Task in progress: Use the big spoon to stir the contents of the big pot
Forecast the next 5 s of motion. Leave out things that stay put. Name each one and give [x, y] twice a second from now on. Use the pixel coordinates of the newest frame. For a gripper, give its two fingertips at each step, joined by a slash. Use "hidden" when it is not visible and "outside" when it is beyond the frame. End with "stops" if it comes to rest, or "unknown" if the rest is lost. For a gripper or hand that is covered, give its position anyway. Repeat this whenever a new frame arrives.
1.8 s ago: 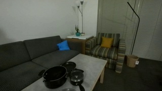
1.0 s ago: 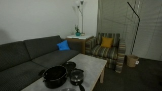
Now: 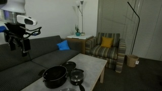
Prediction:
big black spoon: [51, 79] [51, 79] [51, 79] [51, 79] [51, 79] [51, 79] [51, 79] [51, 79] [51, 79] [51, 78] [48, 76]
gripper: [26, 55]/[15, 50] [26, 50]/[14, 46] [31, 46]/[18, 44] [45, 59]/[33, 57] [50, 68]/[40, 67] [52, 74]/[42, 72] [52, 80]/[43, 78] [51, 81]/[43, 79] [49, 81]/[45, 80] [49, 79]/[47, 79] [44, 75]/[40, 74]

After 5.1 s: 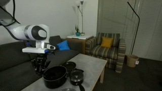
big black spoon: [47, 76] [45, 74] [49, 75] [50, 76] [50, 76] [54, 74] [57, 75] [57, 75] [56, 76] [55, 76] [53, 75]
gripper: [43, 74]/[39, 74] [40, 71]/[36, 72] [46, 74]/[42, 75] [47, 77]/[43, 77] [47, 76]/[44, 77] [52, 73]/[49, 74] [57, 74]/[54, 74] [57, 77]/[54, 77] [56, 78]/[53, 79] [54, 79]/[51, 79] [46, 78]/[43, 78]

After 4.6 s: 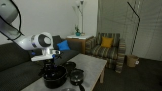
big black spoon: [55, 76] [53, 75] [51, 74] [52, 73] [56, 73] [56, 76] [51, 77] [46, 76] [43, 76] [46, 76] [50, 76]
gripper: [53, 79]/[50, 79] [44, 78]/[41, 78] [44, 75]/[41, 75] [50, 71]/[47, 71] [54, 72]/[51, 72] [55, 77]/[52, 77] [50, 79]/[47, 79] [41, 77]/[37, 76] [38, 75]/[34, 75] [41, 76]/[38, 76] [46, 76]/[42, 76]

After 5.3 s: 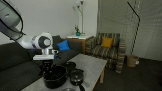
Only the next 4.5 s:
big black spoon: [54, 75] [57, 77] [57, 77] [50, 77] [47, 76] [49, 76] [49, 78] [47, 80] stops
gripper: [50, 75]/[47, 75] [56, 77]/[53, 77] [56, 79]/[53, 79] [44, 77]/[41, 76] [38, 75]/[35, 74] [40, 74]/[38, 72] [47, 77]/[44, 75] [52, 78]/[46, 73] [53, 67]/[45, 63] [52, 58]/[43, 56]

